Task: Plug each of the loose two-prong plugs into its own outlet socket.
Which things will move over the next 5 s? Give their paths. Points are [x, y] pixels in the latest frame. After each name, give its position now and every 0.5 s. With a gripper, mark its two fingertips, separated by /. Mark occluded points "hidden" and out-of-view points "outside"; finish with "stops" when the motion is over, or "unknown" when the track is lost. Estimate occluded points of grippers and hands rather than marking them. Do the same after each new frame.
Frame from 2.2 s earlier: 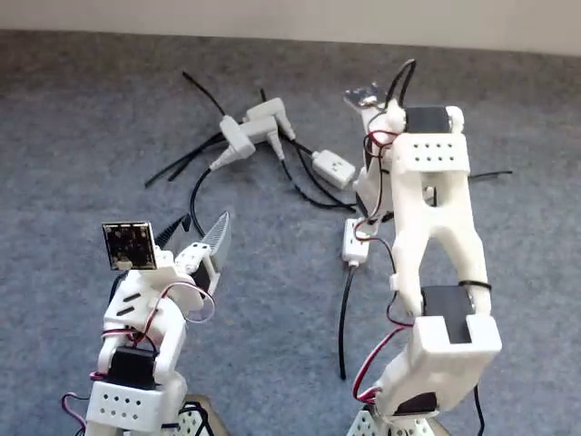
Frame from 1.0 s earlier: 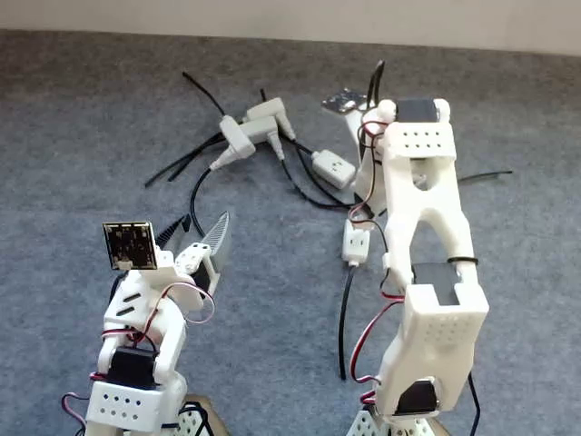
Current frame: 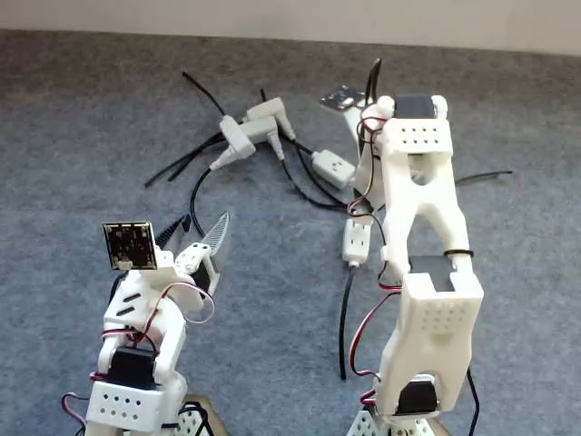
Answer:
right gripper: [368, 219]/[380, 211] [371, 220]/[384, 212] [371, 225]/[384, 217] [365, 235]/[379, 226] [358, 241]/[373, 232] [354, 243]/[372, 233] [347, 243]/[372, 233] [346, 254]/[369, 249] [381, 156]/[404, 154] [395, 134]/[418, 124] [408, 112]/[431, 95]

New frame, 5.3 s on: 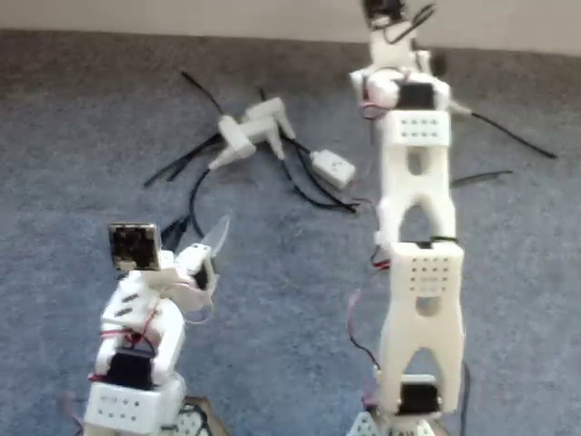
white outlet socket with curved black cord: [333, 169] [333, 169] [333, 169] [333, 169] hidden hidden hidden hidden hidden hidden [340, 275]
white two-prong plug with black cord: [285, 124] [285, 124] [285, 124] [285, 124] hidden hidden [278, 115] [281, 134] hidden [274, 168] [274, 168]
white two-prong plug with black cord: [275, 144] [275, 144] [275, 144] [275, 144] [275, 144] [273, 138] [272, 135] hidden hidden [260, 157] [260, 157]
white outlet socket with black cord: [236, 136] [236, 136] [236, 136] [236, 136] [236, 136] [235, 136] [236, 139] [236, 148] stops
right gripper: [416, 98]/[439, 77] [393, 119]/[424, 98] [394, 133]/[427, 111] [358, 166]/[392, 144] [338, 198]/[365, 169] [327, 190]/[365, 147] [315, 185]/[350, 145] [287, 216]/[307, 194] [298, 207]/[317, 186] [321, 251]/[343, 230] [334, 298]/[357, 276]

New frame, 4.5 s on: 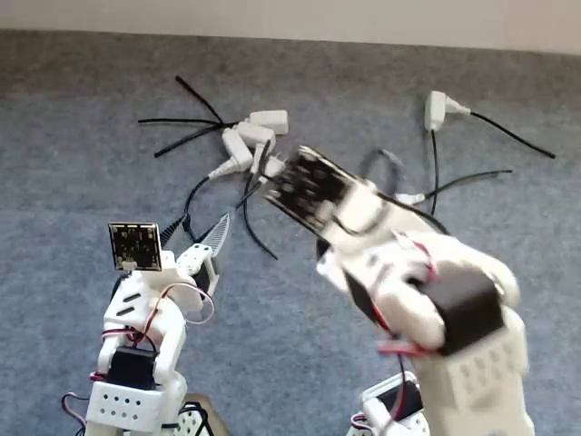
white outlet socket with curved black cord: hidden [340, 275] [342, 281] [343, 287] [339, 294] [335, 300] [333, 304] [340, 298] [342, 296] hidden [350, 295]
right gripper: [321, 251]/[343, 230] [334, 298]/[357, 276] [336, 299]/[358, 279] [339, 300]/[360, 282] [342, 304]/[364, 282] [346, 308]/[369, 283] [347, 311]/[371, 284] [339, 311]/[367, 285] [360, 308]/[400, 274] [340, 308]/[384, 271] [332, 308]/[361, 281]

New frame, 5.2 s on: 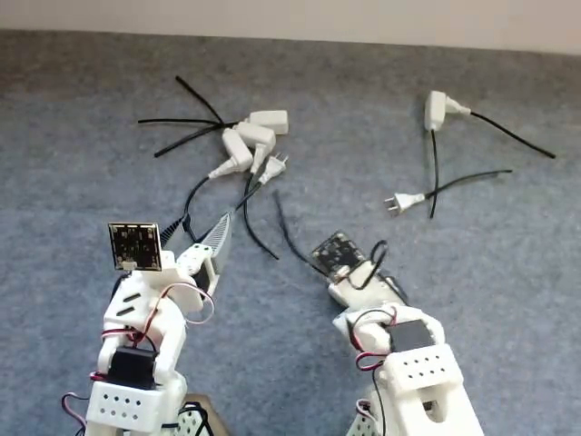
white outlet socket with curved black cord: [350, 295] [354, 291] [358, 288] [360, 286] [360, 286] [360, 286] [359, 288] [358, 290] [358, 292] [360, 294] [360, 306]
right gripper: [343, 307]/[363, 285] [349, 305]/[369, 281] [355, 302]/[375, 277] [363, 309]/[386, 283] [391, 286]/[418, 268] [389, 293]/[410, 277] [387, 307]/[406, 285] [385, 321]/[403, 293] [383, 329]/[399, 298] [377, 309]/[395, 289] [381, 330]/[401, 307]

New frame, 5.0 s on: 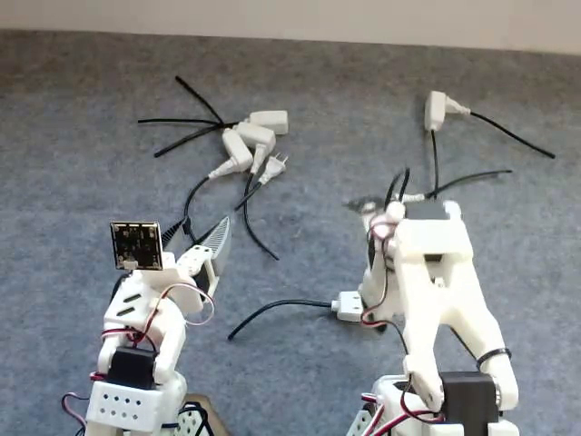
white outlet socket with straight black cord: [436, 111] [436, 111] [436, 111] [432, 119] [426, 133] [421, 147] [410, 157] [397, 167] [392, 171] stops
white two-prong plug with black cord: [456, 107] [456, 107] hidden hidden hidden hidden hidden [415, 181] stops
white two-prong plug with black cord: [405, 201] [405, 201] [405, 201] hidden hidden hidden hidden [397, 217] [397, 217] [397, 217] [399, 212]
right gripper: [381, 330]/[401, 307] [416, 240]/[443, 234] [409, 203]/[445, 202] [409, 181]/[445, 182] [419, 170]/[445, 171] [428, 158]/[445, 159] [432, 165]/[451, 167] [435, 177]/[460, 179] [428, 188]/[454, 189] [414, 197]/[439, 199] [405, 200]/[428, 202]

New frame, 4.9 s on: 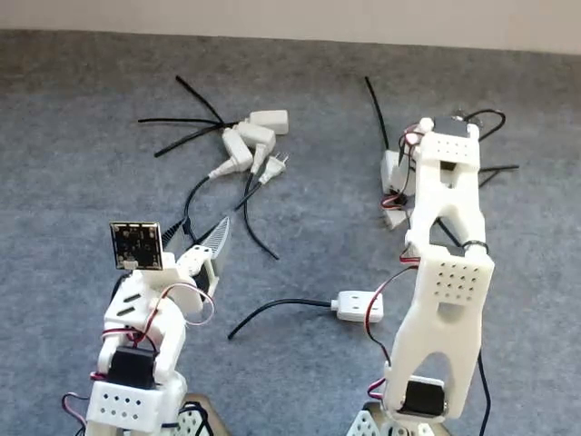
white two-prong plug with black cord: [397, 217] [407, 191] [417, 165] [427, 162] hidden hidden hidden [320, 267] [324, 264] [334, 267] [361, 300]
left gripper: [190, 217]/[230, 216] [190, 217]/[230, 216] [190, 217]/[230, 216] [190, 217]/[230, 216] [216, 218]/[255, 224] [281, 222]/[319, 243] [296, 228]/[334, 257] [301, 234]/[337, 268] [297, 232]/[334, 265] [290, 228]/[328, 258] [278, 224]/[316, 251]
right gripper: [403, 205]/[427, 207] [414, 180]/[434, 182] [424, 156]/[442, 157] [433, 147]/[451, 150] [416, 191]/[434, 191] [351, 203]/[370, 197] [316, 232]/[334, 223] [311, 259]/[329, 250] [320, 268]/[338, 255] [336, 265]/[354, 248] [366, 233]/[392, 217]

